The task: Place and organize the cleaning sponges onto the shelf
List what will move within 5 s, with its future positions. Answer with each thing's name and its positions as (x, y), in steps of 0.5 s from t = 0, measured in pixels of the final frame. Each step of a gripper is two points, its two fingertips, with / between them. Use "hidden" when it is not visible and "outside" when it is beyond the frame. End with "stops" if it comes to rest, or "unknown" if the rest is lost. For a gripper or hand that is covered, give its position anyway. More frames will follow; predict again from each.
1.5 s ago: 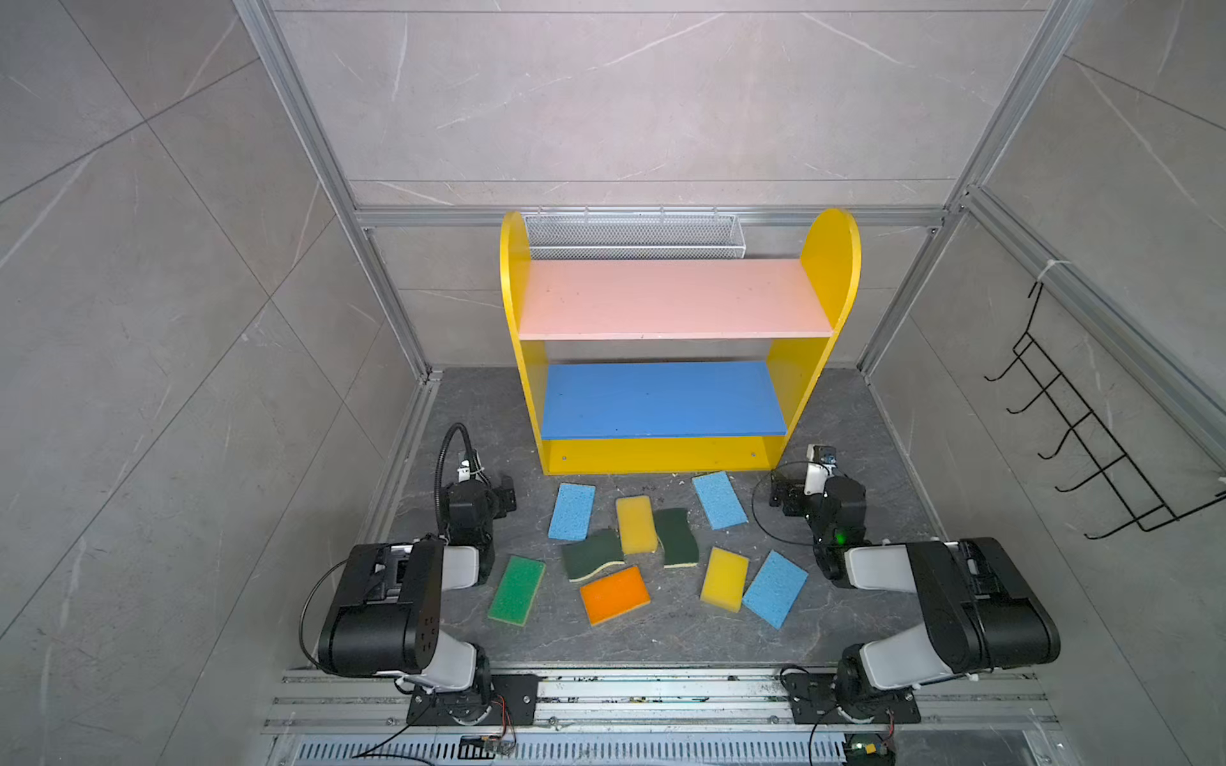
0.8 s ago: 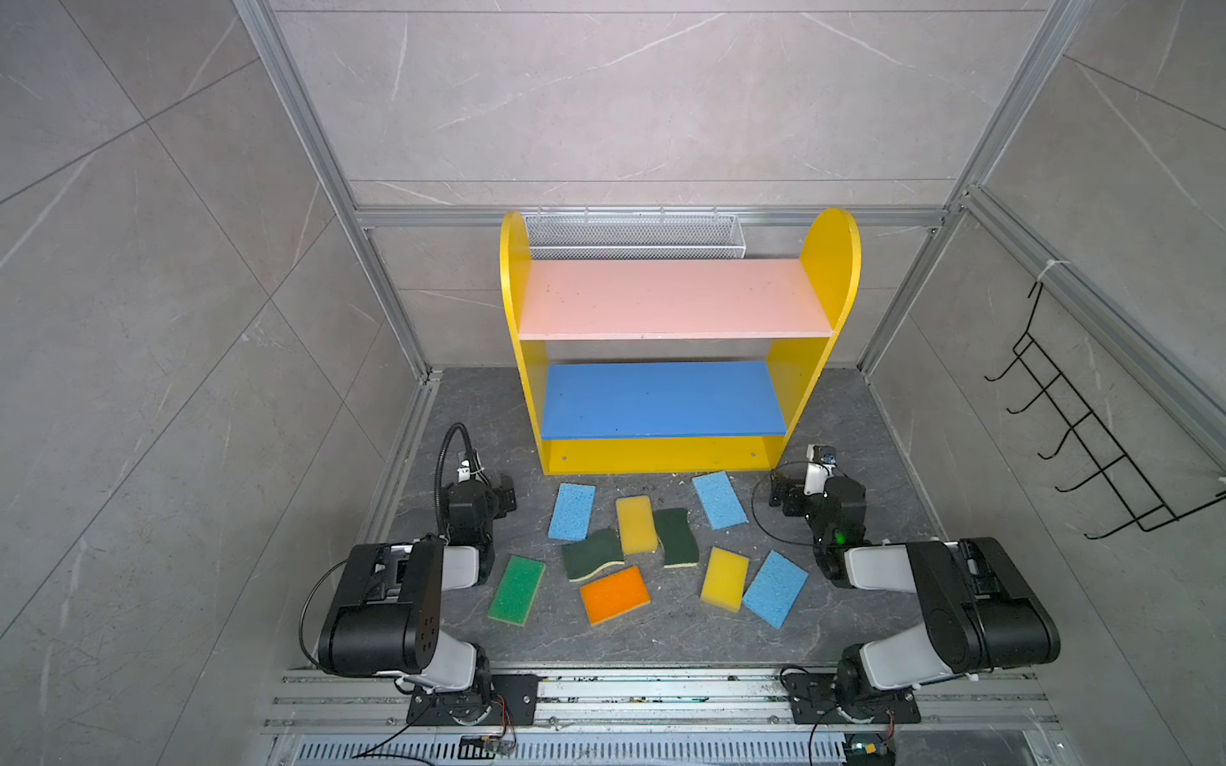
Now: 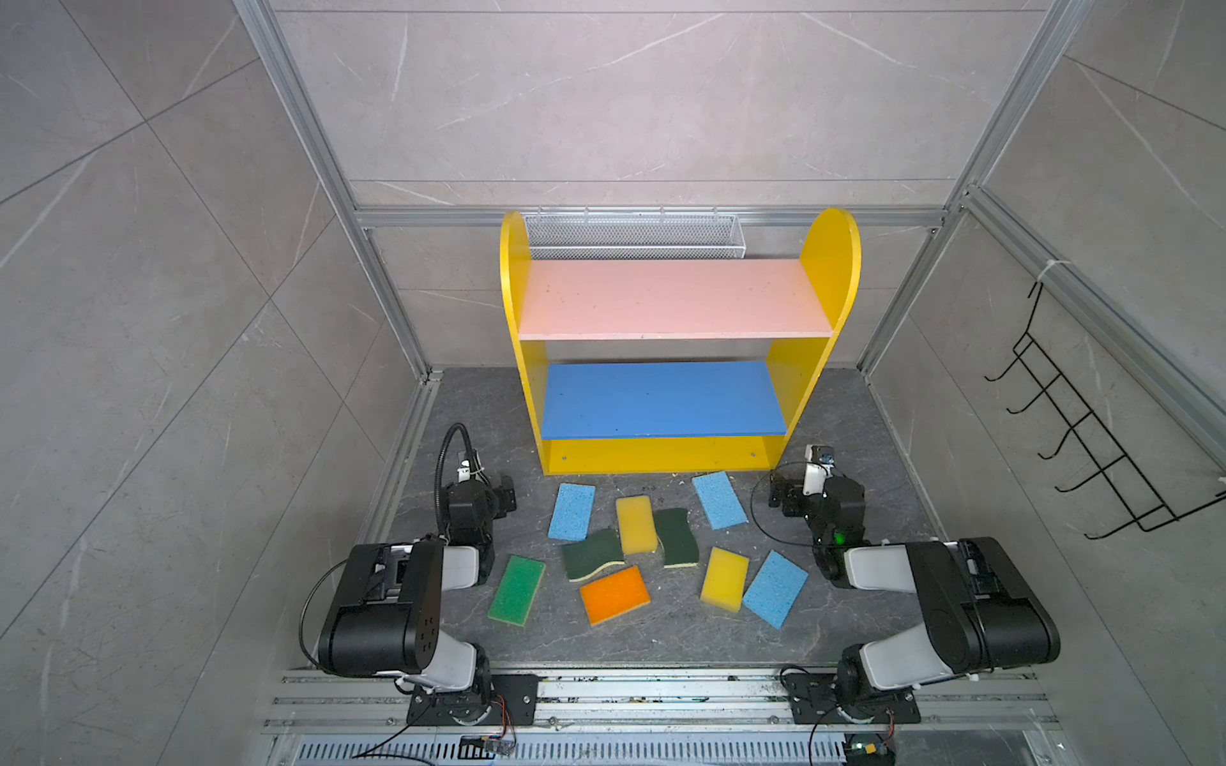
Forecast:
robot's left gripper: (455, 484)/(501, 477) (455, 484)/(501, 477) (440, 461)/(490, 449) (458, 465)/(510, 455) (470, 486)/(523, 477) (472, 494)/(524, 484) (475, 497)/(527, 488) stops
robot's right gripper: (771, 472)/(817, 473) (772, 472)/(818, 473) (789, 459)/(838, 468) (803, 477)/(854, 499) (790, 531)/(839, 558) (757, 567)/(810, 592) (750, 587)/(801, 614) (747, 588)/(796, 616) (744, 589)/(792, 616) (742, 590)/(790, 614) (751, 605)/(798, 631)

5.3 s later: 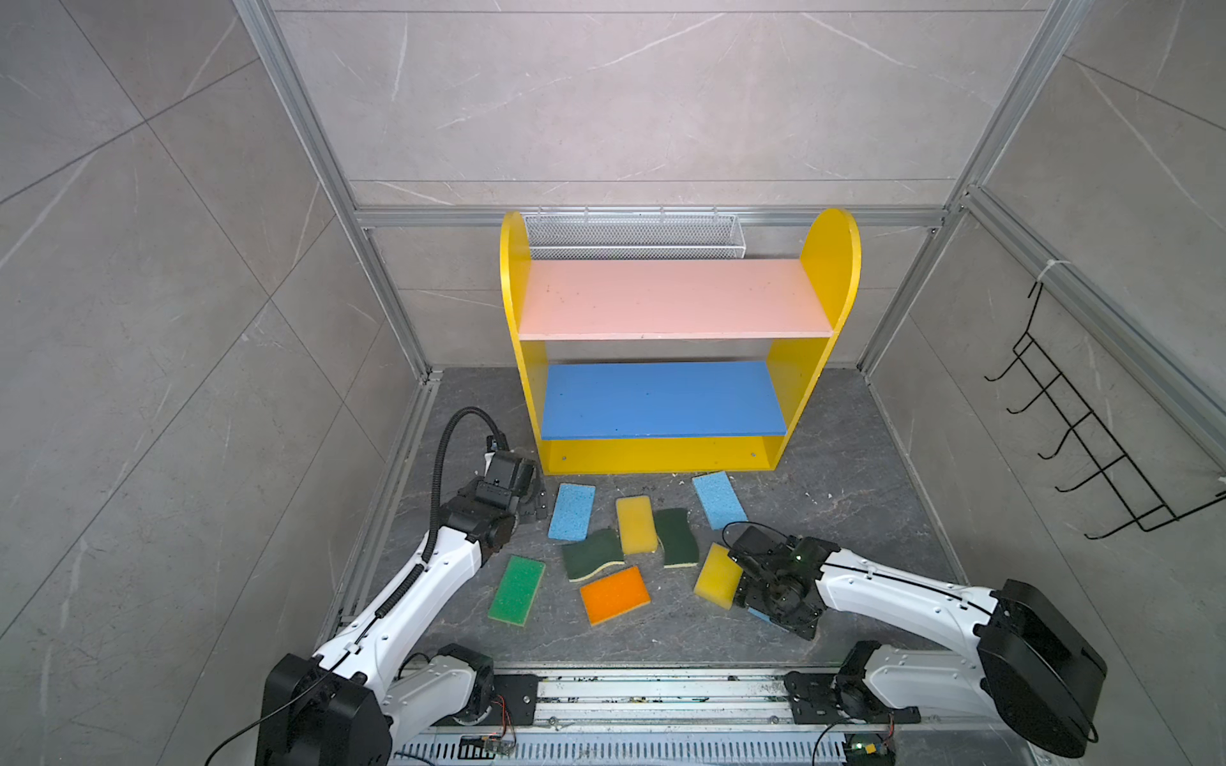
blue sponge: (772, 586) hidden hidden hidden hidden (749, 337) (749, 302) (750, 276) (752, 276) (751, 272) (749, 289)
robot's left gripper: (481, 500)/(532, 493) (481, 501)/(532, 494) (480, 501)/(532, 493) (479, 486)/(532, 477) (477, 475)/(531, 468) (479, 472)/(533, 465) (477, 465)/(531, 458) stops
robot's right gripper: (746, 601)/(793, 623) (750, 603)/(785, 618) (757, 585)/(791, 597) (729, 547)/(765, 551) (701, 482)/(740, 475) (717, 404)/(759, 392) (722, 333)/(764, 325) (733, 314)/(772, 309) stops

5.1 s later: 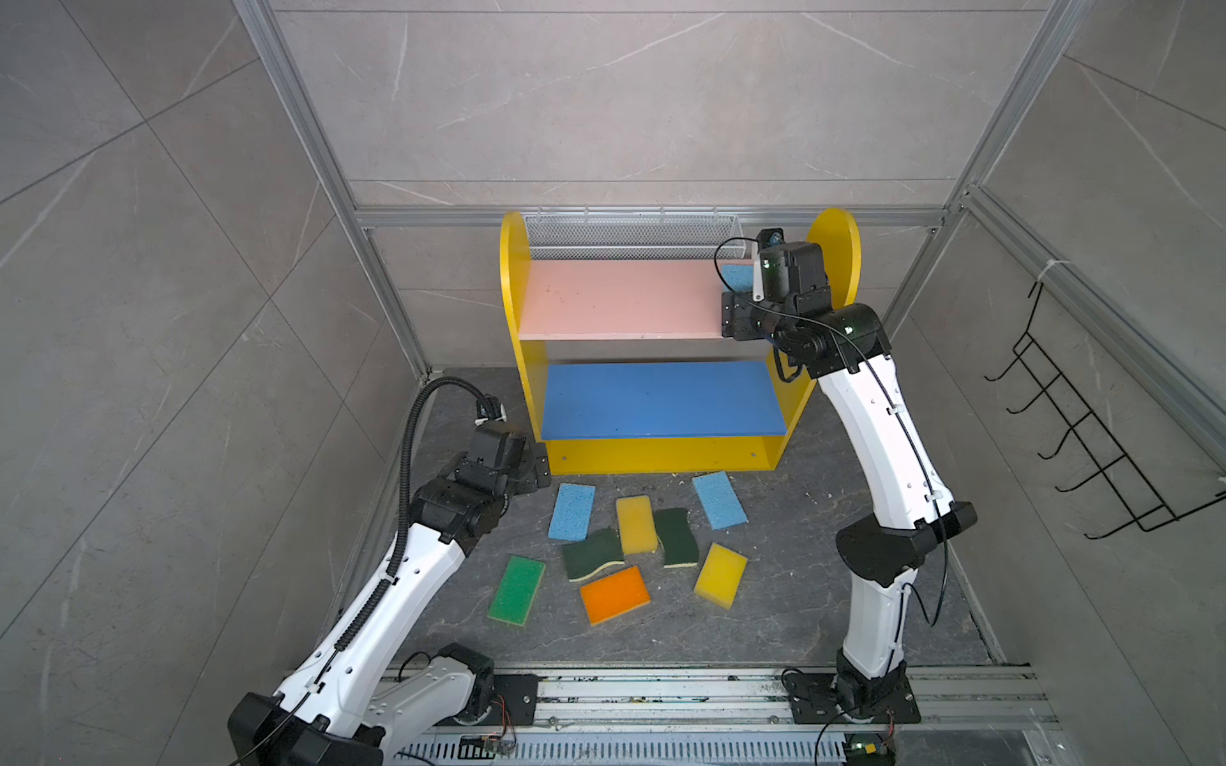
blue sponge: (571, 511) (571, 511) (571, 511) (571, 511) (571, 511) (571, 511) (571, 511) hidden hidden hidden (574, 468)
robot's left gripper: (484, 464)/(538, 455) (484, 464)/(538, 456) (483, 466)/(538, 458) (474, 478)/(530, 468) (497, 514)/(549, 509) (528, 516)/(576, 514) (541, 525)/(588, 522) (551, 528)/(594, 527) (557, 529)/(587, 529) (546, 519)/(576, 520) (549, 494)/(583, 499)
robot's right gripper: (727, 307)/(776, 302) (730, 307)/(782, 303) (730, 318)/(784, 313) (739, 336)/(793, 332) (756, 414)/(809, 411) (754, 496)/(802, 498) (738, 496)/(785, 499) stops

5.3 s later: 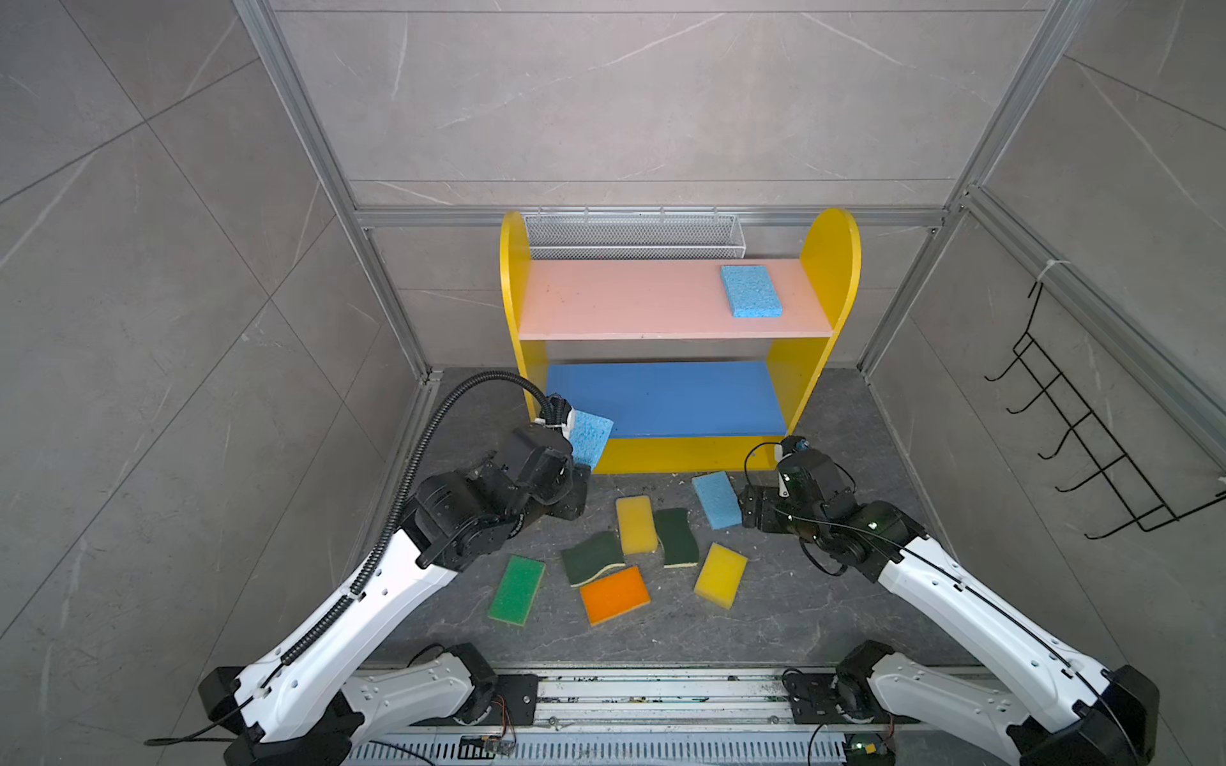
blue sponge: (582, 442) (596, 373) (596, 291) (586, 272) (586, 270) (580, 277) (575, 285) hidden hidden hidden hidden
robot's left gripper: (552, 466)/(587, 475) (565, 397)/(604, 409) (562, 318)/(600, 326) (564, 298)/(600, 299) (565, 300)/(602, 298) (558, 302)/(600, 299) (551, 305)/(597, 300) (547, 305)/(598, 301) (548, 306)/(600, 302) (550, 309)/(603, 306) (543, 295)/(599, 291)

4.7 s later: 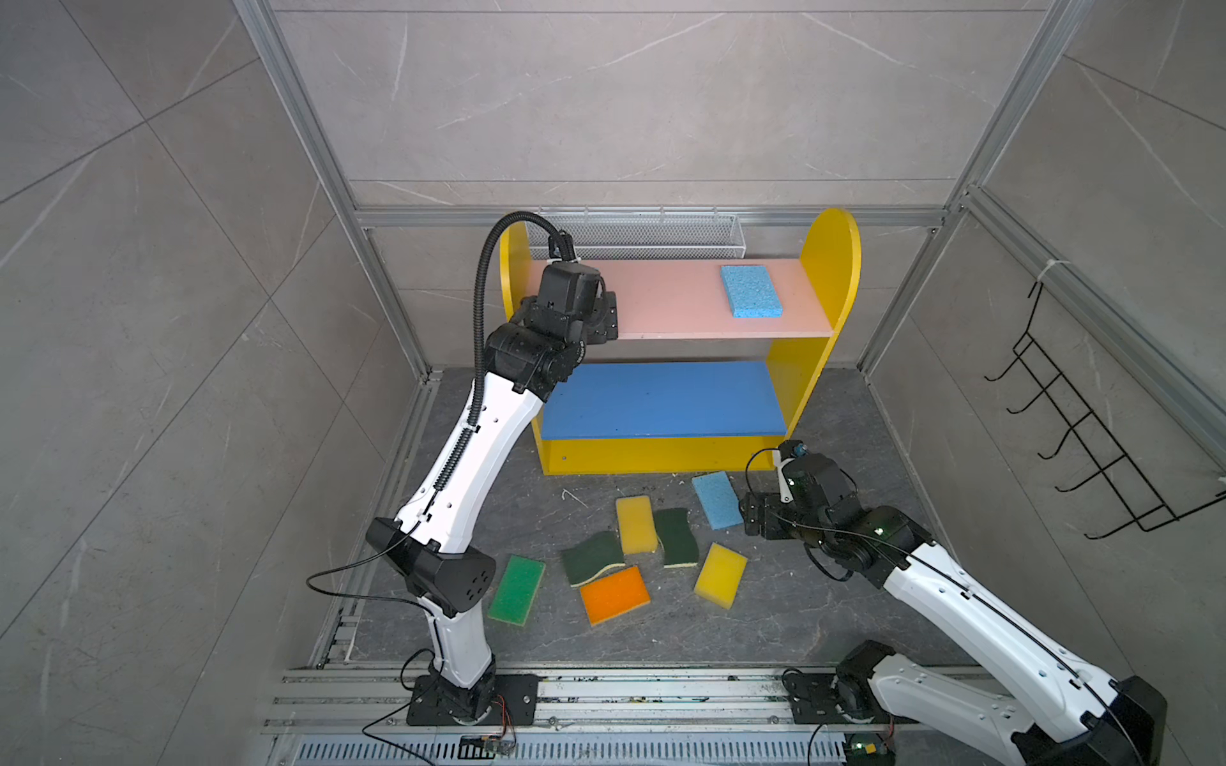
blue sponge: hidden hidden hidden hidden hidden hidden (577, 295) hidden hidden (615, 289) (616, 290)

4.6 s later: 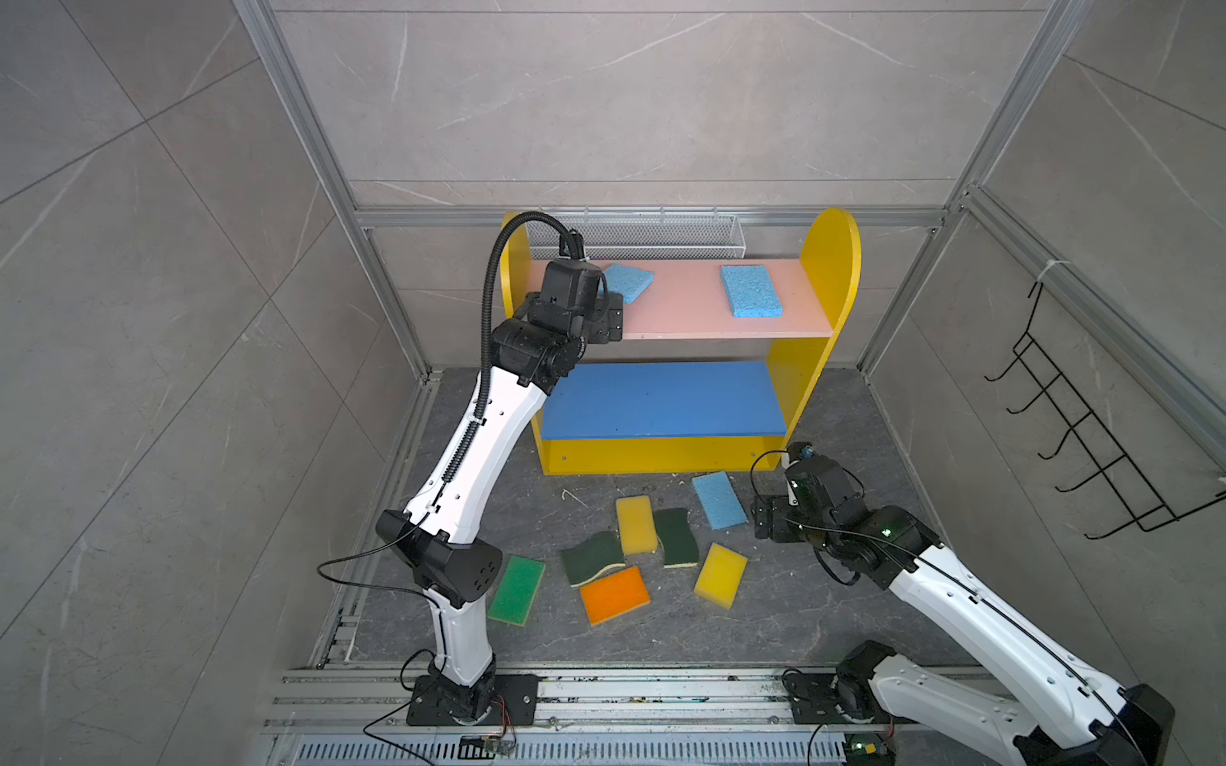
robot's left gripper: (557, 306)/(612, 307) (551, 309)/(604, 309) (569, 295)/(628, 298) (590, 302)/(645, 305) (594, 300)/(649, 304) (593, 303)/(641, 310) (571, 309)/(618, 310) (562, 311)/(613, 310) (562, 310)/(610, 309) (566, 306)/(611, 305) (573, 313)/(622, 311)
robot's right gripper: (752, 508)/(801, 507) (752, 508)/(801, 507) (752, 507)/(801, 505) (764, 503)/(815, 502) (768, 504)/(821, 502) (768, 505)/(820, 503) (768, 505)/(820, 503) (771, 507)/(823, 505) stops

